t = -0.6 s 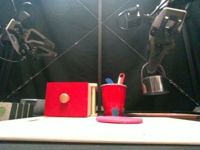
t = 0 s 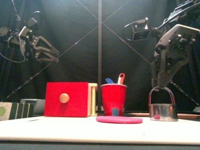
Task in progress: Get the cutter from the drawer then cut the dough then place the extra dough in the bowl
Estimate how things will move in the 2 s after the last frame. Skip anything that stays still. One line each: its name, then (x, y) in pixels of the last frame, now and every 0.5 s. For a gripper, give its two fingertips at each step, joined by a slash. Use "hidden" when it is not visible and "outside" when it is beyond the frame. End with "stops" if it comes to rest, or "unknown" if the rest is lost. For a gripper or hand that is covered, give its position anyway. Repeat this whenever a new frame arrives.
left gripper: (58, 54)/(58, 60) (72, 68)/(71, 72) (80, 79)/(78, 81) (80, 84)/(77, 85) (80, 84)/(77, 85)
right gripper: (161, 89)/(156, 90) (107, 86)/(103, 85) (72, 89)/(69, 87) (64, 98)/(62, 96) (59, 103)/(57, 101)

